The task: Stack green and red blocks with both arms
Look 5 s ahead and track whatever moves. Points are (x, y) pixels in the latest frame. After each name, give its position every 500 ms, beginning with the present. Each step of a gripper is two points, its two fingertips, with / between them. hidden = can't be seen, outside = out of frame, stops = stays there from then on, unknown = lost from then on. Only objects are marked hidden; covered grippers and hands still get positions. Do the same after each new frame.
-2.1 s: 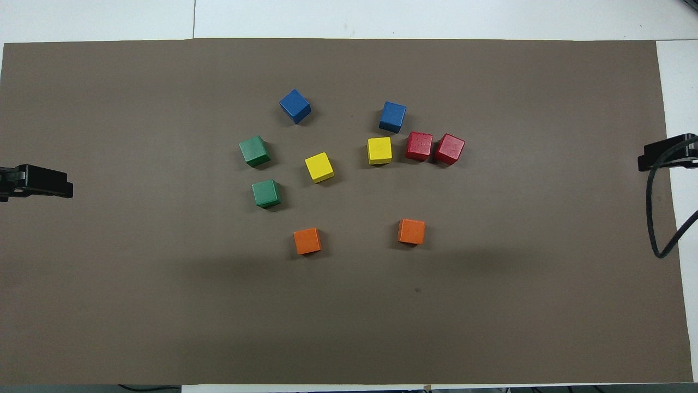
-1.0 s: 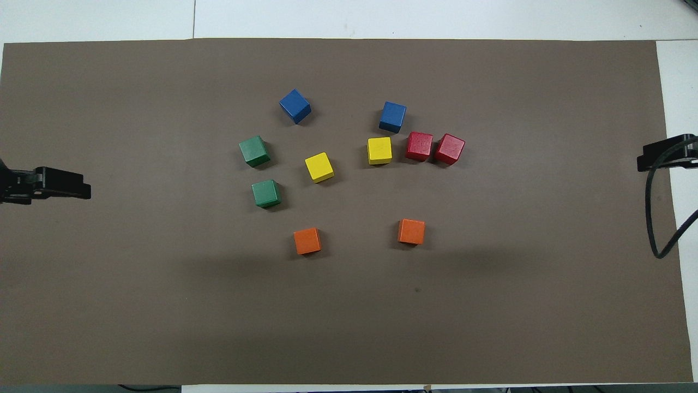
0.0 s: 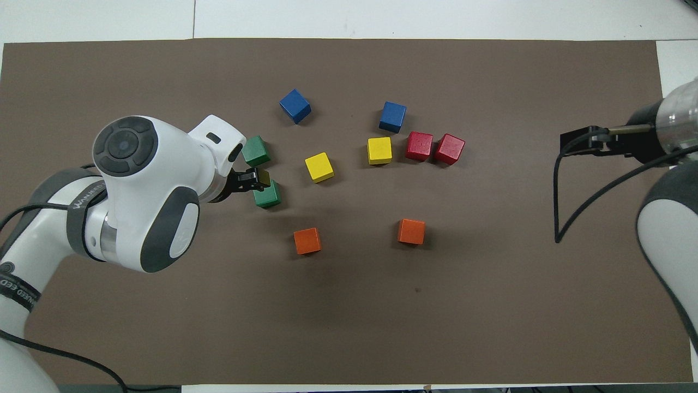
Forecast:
green block: (265, 193) (265, 193) (265, 193) (265, 193) (265, 193) (219, 179) (135, 184) (101, 194) stops
robot's left gripper: (258, 183)/(215, 191) (276, 188)/(236, 198) (283, 192)/(246, 201) (288, 191)/(252, 200) (279, 192)/(258, 196) (237, 172)/(214, 179) (147, 177)/(124, 182) (107, 198)/(84, 202) (111, 199)/(89, 202) (110, 197)/(88, 197) (110, 194)/(72, 191)
robot's right gripper: (626, 150)/(566, 150) (536, 136)/(487, 128) (512, 127)/(469, 116) (494, 125)/(453, 113) (487, 130)/(449, 116) (483, 133)/(447, 119) (476, 140)/(441, 126) (473, 147)/(439, 133) (473, 149)/(439, 136) (469, 148)/(441, 138) (467, 146)/(447, 139)

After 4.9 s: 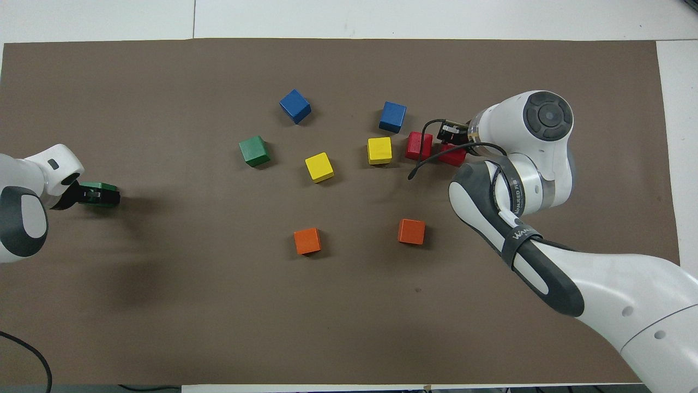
green block: (254, 151) (254, 151) (254, 151) (254, 151) (254, 151) (254, 152) (233, 142) (140, 148) (82, 167) (75, 183) (79, 190)
red block: (453, 152) (486, 151) (535, 155) (564, 160) (563, 160) (563, 160) hidden hidden (563, 160) stops
robot's left gripper: (113, 197)/(79, 195) (102, 157)/(58, 159) (205, 135)/(164, 153) (257, 126)/(224, 148) (264, 130)/(233, 152) (261, 143)/(243, 155) (250, 133)/(233, 146) (155, 137)/(130, 144) (89, 165)/(64, 165) (92, 181)/(68, 178) (95, 188)/(73, 186)
robot's right gripper: (466, 147)/(445, 139) (501, 132)/(479, 130) (569, 136)/(547, 139) (578, 148)/(556, 151) (574, 150)/(552, 154) (583, 146)/(546, 151) (534, 133)/(491, 130) (474, 146)/(432, 140) (445, 145)/(406, 137) (434, 142)/(395, 134) (442, 140)/(404, 132)

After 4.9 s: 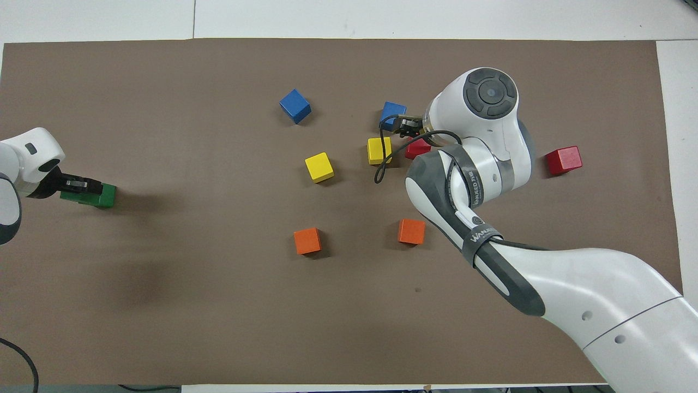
red block: (419, 146) (419, 146) (419, 146) (419, 146) (424, 144) (518, 132) (577, 140) (583, 153) stops
robot's left gripper: (96, 188)/(73, 185) (96, 187)/(73, 186) (101, 192)/(69, 188) (98, 190)/(58, 185) (58, 166)/(12, 158) (37, 172)/outside (30, 181)/outside (38, 180)/outside (44, 177)/outside (40, 171)/outside (39, 169)/outside
robot's right gripper: (442, 140)/(404, 132) (440, 141)/(403, 133) (438, 143)/(401, 135) (437, 146)/(403, 139) (435, 144)/(414, 140) (519, 115)/(494, 113) (610, 139)/(586, 140) (592, 150)/(568, 153) stops

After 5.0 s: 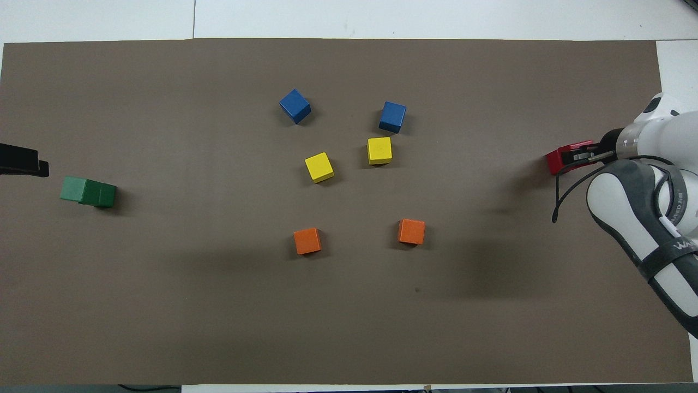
robot's right gripper: (587, 150)/(564, 155) (587, 148)/(564, 153) (585, 149)/(562, 153) (587, 149)/(564, 154) (588, 149)/(565, 154) (588, 149)/(565, 154) (595, 148)/(560, 155) (599, 140)/(558, 146) (617, 143)/(566, 144) (667, 175)/(605, 177) (657, 176)/(598, 176)

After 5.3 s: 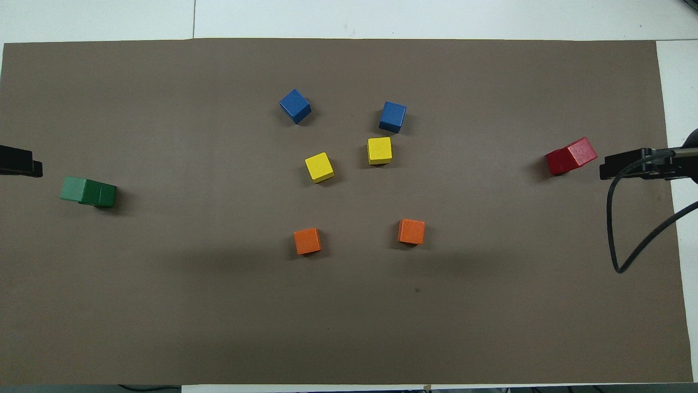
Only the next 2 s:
robot's right gripper: (665, 173)/(605, 172) (675, 165)/(614, 163) (676, 168)/(615, 166) (684, 173)/(621, 171) (684, 173)/(621, 171)

